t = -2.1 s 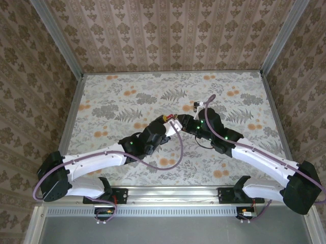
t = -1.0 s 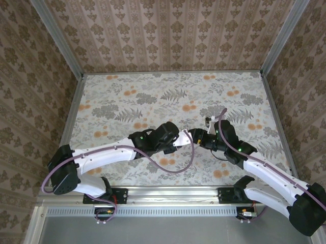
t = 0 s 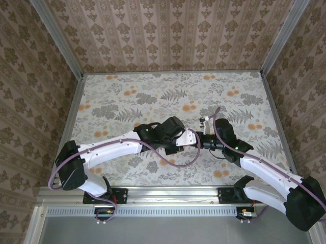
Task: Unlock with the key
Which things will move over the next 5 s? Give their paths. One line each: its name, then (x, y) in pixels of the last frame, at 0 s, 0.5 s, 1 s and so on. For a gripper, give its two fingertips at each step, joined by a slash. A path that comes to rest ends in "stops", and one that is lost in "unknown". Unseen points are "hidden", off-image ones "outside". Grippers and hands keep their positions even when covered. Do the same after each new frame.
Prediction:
red padlock: hidden hidden (183, 145) (183, 145) (182, 144) hidden (176, 144) (175, 143) (176, 143) (176, 144) (177, 145)
robot's left gripper: (181, 140)/(182, 146) (181, 133)/(185, 148) (182, 135)/(185, 146) (182, 137)/(184, 145) (180, 138)/(182, 146) (177, 135)/(179, 143) (172, 145)/(173, 152) (171, 144)/(173, 151) (172, 145)/(174, 152) (174, 147)/(175, 154) (173, 147)/(174, 155)
robot's right gripper: (183, 139)/(185, 139) (183, 137)/(185, 137) (182, 136)/(184, 137) (182, 136)/(183, 137) (185, 135)/(189, 136) (192, 136)/(196, 138) (191, 141)/(194, 141) (183, 149)/(186, 145) (180, 150)/(182, 147) (182, 147)/(186, 142) (184, 146)/(189, 141)

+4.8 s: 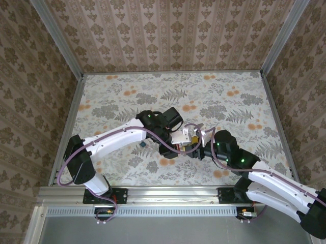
red padlock: (177, 145) (177, 145) (177, 146) (179, 146) (180, 145) hidden hidden (180, 144) (179, 137) (178, 126) (177, 119)
robot's left gripper: (174, 149)/(175, 156) (173, 144)/(174, 152) (172, 144)/(174, 152) (176, 145)/(177, 153) (178, 144)/(179, 152) (178, 144)/(179, 152) (179, 142)/(181, 152) (173, 135)/(176, 149) (156, 121)/(163, 126) (160, 111)/(164, 111) (167, 114)/(169, 114)
robot's right gripper: (183, 145)/(187, 141) (185, 144)/(192, 142) (182, 146)/(186, 146) (180, 145)/(183, 147) (180, 145)/(181, 146) (180, 146)/(181, 146) (182, 146)/(183, 146) (184, 145)/(185, 146) (186, 139)/(187, 139) (183, 126)/(184, 126) (183, 120)/(184, 120)

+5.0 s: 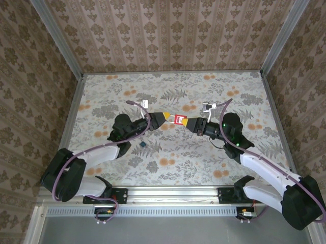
red padlock: (177, 119) (177, 119) (176, 119) (177, 119) (178, 120) (178, 121) (178, 127) (175, 136) (178, 144) (178, 141) (177, 139)
small silver key: hidden hidden hidden hidden hidden hidden hidden (186, 139) (188, 147) hidden hidden
robot's left gripper: (167, 114)/(169, 114) (169, 114)/(169, 115) (168, 115)/(168, 115) (166, 114)/(166, 114) (166, 116)/(166, 116) (165, 117)/(166, 117) (167, 123)/(167, 123) (167, 130)/(167, 131) (171, 137)/(172, 137) (171, 134)/(171, 134) (168, 133)/(168, 133)
robot's right gripper: (183, 120)/(184, 120) (182, 120)/(183, 119) (182, 120)/(184, 119) (184, 120)/(185, 119) (185, 121)/(186, 121) (186, 122)/(187, 122) (185, 126)/(187, 129) (188, 135)/(191, 139) (191, 139)/(195, 142) (190, 144)/(197, 146) (184, 143)/(192, 143)

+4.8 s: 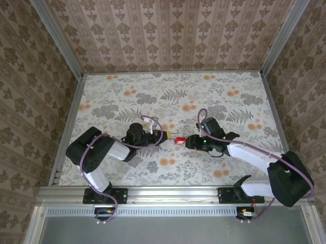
red padlock: (177, 139) (176, 138) (175, 137) (175, 136) (174, 134) (174, 133) (173, 132) (173, 132) (181, 138) stops
robot's left gripper: (169, 133)/(170, 133) (167, 132)/(168, 132) (166, 132)/(167, 132) (166, 131)/(166, 131) (166, 130)/(166, 130) (165, 129)/(165, 129) (165, 129)/(165, 129) (165, 129)/(165, 129) (174, 137)/(174, 137) stops
robot's right gripper: (186, 144)/(194, 145) (181, 140)/(191, 140) (179, 141)/(190, 139) (179, 142)/(190, 139) (177, 138)/(188, 135) (177, 136)/(187, 134) (173, 136)/(183, 133) (174, 134)/(183, 131) (184, 144)/(192, 141) (181, 140)/(190, 137) (191, 137)/(202, 137)

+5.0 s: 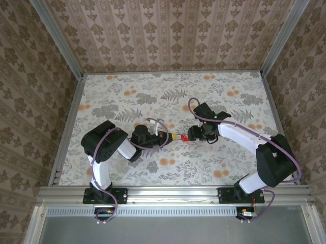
robot's left gripper: (175, 135)/(175, 136) (177, 132)/(177, 132) (176, 132)/(176, 132) (175, 131)/(175, 132) (174, 131)/(174, 131) (174, 131)/(174, 131) stops
robot's right gripper: (191, 137)/(202, 137) (192, 137)/(202, 137) (190, 142)/(202, 141) (187, 137)/(199, 136) (188, 137)/(200, 135) (187, 139)/(199, 136) (180, 140)/(195, 137) (181, 137)/(195, 134) (181, 129)/(194, 126) (183, 129)/(194, 127) (184, 128)/(191, 127)

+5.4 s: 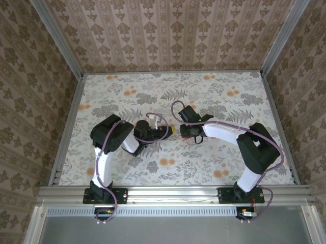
red padlock: (184, 135) (187, 143) (188, 145) (188, 146) (188, 147) (186, 146) (185, 146) (182, 145) (180, 144) (176, 147) (172, 150)
small silver key: hidden hidden hidden hidden hidden hidden (193, 143) (191, 143) (189, 142) (183, 149) (176, 159)
robot's left gripper: (174, 129)/(175, 129) (173, 133)/(174, 133) (172, 137)/(174, 137) (174, 150)/(178, 153) (172, 151)/(177, 156) (174, 146)/(178, 150) (171, 143)/(175, 146) (167, 141)/(171, 144) (165, 140)/(169, 142) (162, 138)/(167, 140) (159, 128)/(170, 133)
robot's right gripper: (184, 132)/(191, 130) (186, 138)/(193, 137) (187, 142)/(194, 140) (187, 142)/(194, 140) (187, 142)/(194, 140) (186, 143)/(193, 141) (183, 142)/(190, 140) (180, 140)/(186, 138) (177, 139)/(185, 137) (180, 142)/(189, 140) (182, 141)/(193, 139)

